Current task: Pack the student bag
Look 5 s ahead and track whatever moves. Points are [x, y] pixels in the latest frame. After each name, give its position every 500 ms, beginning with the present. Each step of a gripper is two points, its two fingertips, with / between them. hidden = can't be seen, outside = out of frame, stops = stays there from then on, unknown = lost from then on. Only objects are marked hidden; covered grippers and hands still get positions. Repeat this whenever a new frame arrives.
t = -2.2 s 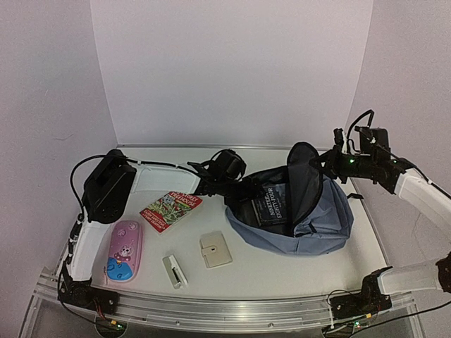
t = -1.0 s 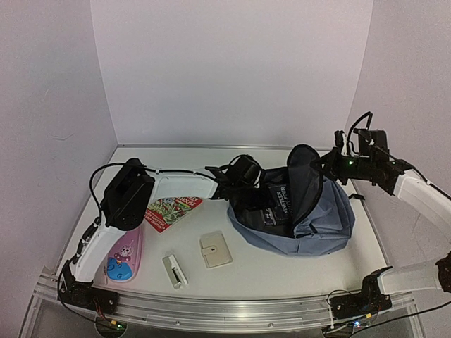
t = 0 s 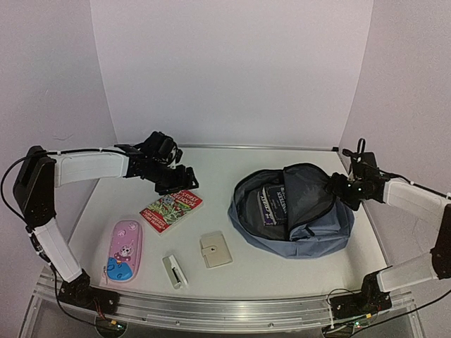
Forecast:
red 13-Storey Treehouse book: [171, 209] [171, 209] [171, 209] [177, 212] [182, 213] [183, 213] [184, 212] [183, 208] [181, 208] [174, 180] [175, 183]
robot's left gripper: [179, 190]/[198, 186] [149, 188]/[168, 182] [145, 202]/[165, 197] [147, 208]/[166, 203] [159, 218]/[178, 212] [161, 215]/[176, 209] [167, 215]/[176, 212] [166, 213]/[174, 210] [163, 215]/[174, 210] [133, 180]/[156, 170] [141, 168]/[157, 156]
robot's right gripper: [326, 187]/[344, 199] [326, 159]/[346, 171] [293, 152]/[308, 166] [219, 182]/[240, 193] [194, 209]/[210, 219] [194, 218]/[206, 226] [195, 211]/[205, 218] [190, 206]/[198, 213] [192, 208]/[194, 209] [184, 184]/[186, 185] [187, 176]/[188, 176]

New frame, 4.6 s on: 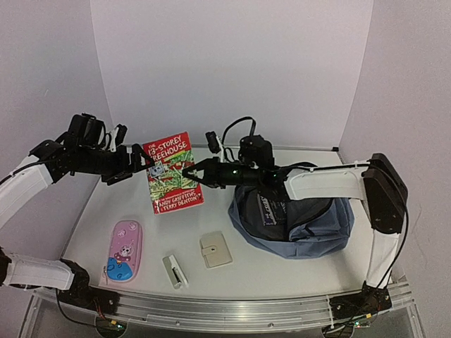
red 13-Storey Treehouse book: [173, 173] [175, 186] [177, 202] [177, 208] [176, 194] [175, 179] [175, 164] [175, 171] [175, 175] [176, 177] [173, 180]
robot's left gripper: [132, 174]/[154, 164] [146, 169]/[161, 157] [161, 182]/[171, 168] [168, 183]/[169, 181] [157, 176]/[159, 174] [151, 153]/[152, 150] [154, 150]/[155, 148] [154, 161]/[156, 151] [157, 180]/[160, 170] [161, 180]/[162, 177] [159, 184]/[161, 182]
robot's right gripper: [185, 174]/[186, 175] [189, 183]/[190, 183] [190, 199]/[191, 199] [191, 202]/[192, 202] [212, 160]/[225, 163] [214, 163]/[222, 174] [202, 177]/[206, 186] [201, 174]/[201, 175] [202, 179]/[202, 181] [202, 179]/[202, 180] [227, 156]/[241, 165]

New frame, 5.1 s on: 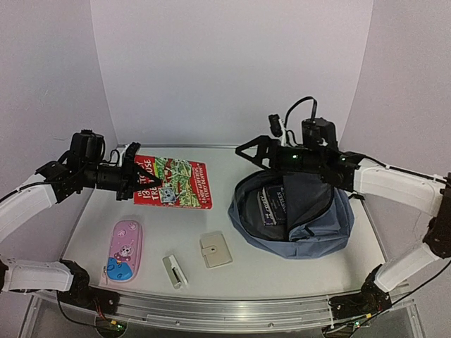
red 13-Storey Treehouse book: [172, 182] [173, 184] [173, 186] [184, 188] [202, 190] [221, 191] [265, 190] [281, 194] [277, 199] [281, 203] [292, 206]
robot's left gripper: [159, 185]/[160, 183] [160, 186]/[161, 184] [160, 191]/[161, 188] [163, 189]/[164, 187] [170, 189]/[172, 187] [211, 193]/[213, 190] [254, 192]/[256, 190] [262, 201]/[272, 195] [242, 205]/[259, 200] [248, 204]/[257, 202] [265, 206]/[273, 204]
robot's right gripper: [238, 151]/[253, 160] [320, 161]/[341, 174] [322, 183]/[342, 195] [323, 170]/[342, 183] [323, 189]/[330, 194] [324, 173]/[325, 173] [326, 164]/[326, 164] stops

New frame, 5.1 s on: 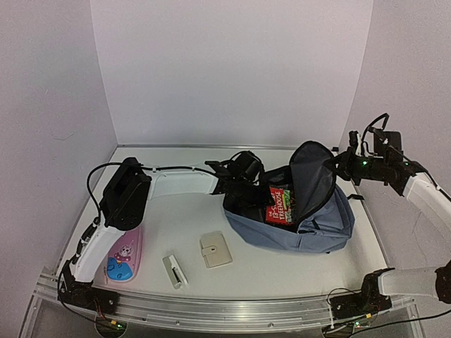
pink pencil case: [125, 251] [125, 251] [125, 251] [125, 251] [126, 251] [145, 246] [161, 241] [161, 241] [165, 239] [167, 236] [163, 232]
white stapler: [175, 271] [175, 271] [175, 271] [175, 271] [175, 271] [178, 272] [180, 273] stops
robot's left gripper: [265, 207]/[273, 204] [241, 187]/[262, 184] [169, 193]/[192, 185] [112, 226]/[137, 213] [101, 247]/[126, 233] [127, 240]/[148, 229] [143, 233]/[167, 221] [144, 236]/[162, 226] [153, 236]/[165, 229] [154, 234]/[163, 228] [150, 235]/[162, 227]
robot's right gripper: [326, 163]/[326, 164] [332, 167]/[332, 167] [335, 186]/[341, 190] [329, 159]/[348, 173] [329, 144]/[345, 158] [319, 142]/[330, 153] [227, 180]/[243, 188] [179, 216]/[194, 224] [174, 225]/[188, 232] [174, 222]/[183, 228] [176, 222]/[178, 223]

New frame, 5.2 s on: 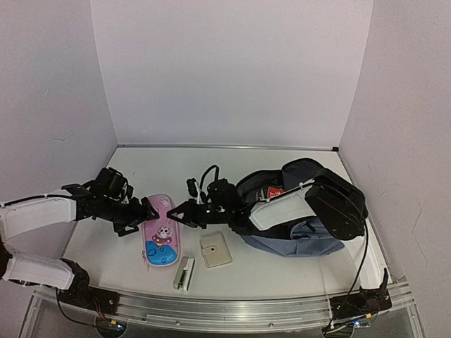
pink pencil case: [161, 230] [167, 204] [188, 225] [191, 227] [189, 225] [183, 199] [184, 194] [190, 190] [206, 184] [243, 180] [267, 195]
robot's left gripper: [138, 228]/[158, 216] [136, 185]/[156, 177] [166, 212]/[179, 207] [174, 213]/[177, 212] [173, 209]/[176, 208] [165, 193]/[168, 190] [166, 188]/[168, 185] [165, 188]/[168, 185] [194, 177]/[197, 175] [227, 165]/[230, 163] [253, 193]/[257, 190]
robot's right gripper: [170, 214]/[172, 215] [175, 185]/[177, 185] [188, 205]/[190, 204] [189, 210]/[195, 206] [208, 167]/[228, 163] [303, 137]/[329, 146] [327, 173]/[349, 185] [321, 188]/[330, 195] [327, 169]/[327, 170] [328, 167]/[329, 167] [328, 166]/[329, 166]

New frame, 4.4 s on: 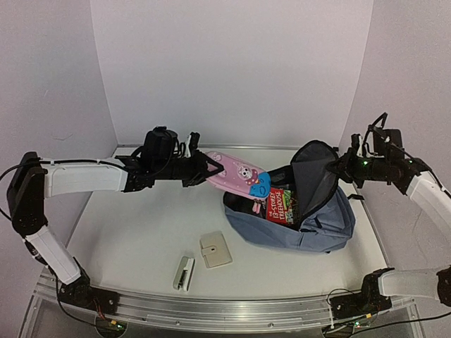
blue backpack: [295, 204] [295, 204] [296, 203] [297, 203] [296, 203] [298, 203] [301, 204] [307, 206] stops
dark blue Gatsby book: [281, 206] hidden hidden hidden hidden hidden [286, 208] [291, 210] stops
pink pencil case: [236, 175] [261, 191] [282, 204] [296, 213] [295, 213] [305, 215] [316, 218] [323, 221] stops
robot's left gripper: [219, 171]/[222, 168] [247, 184]/[250, 182] [273, 203]/[277, 201] [273, 209]/[286, 206] [257, 201]/[273, 201] [268, 203]/[276, 203] [290, 208]/[296, 208] [282, 211]/[299, 212] [219, 187]/[242, 183] [234, 214]/[247, 211] [238, 221]/[240, 220]
robot's right gripper: [329, 167]/[329, 167] [328, 167]/[328, 167] [328, 165]/[328, 165] [328, 164]/[328, 164] [328, 164]/[328, 164] [328, 163]/[328, 164] [328, 163]/[328, 163] [328, 163]/[328, 163] [327, 163]/[327, 163] [323, 164]/[324, 164] [311, 166]/[312, 167]

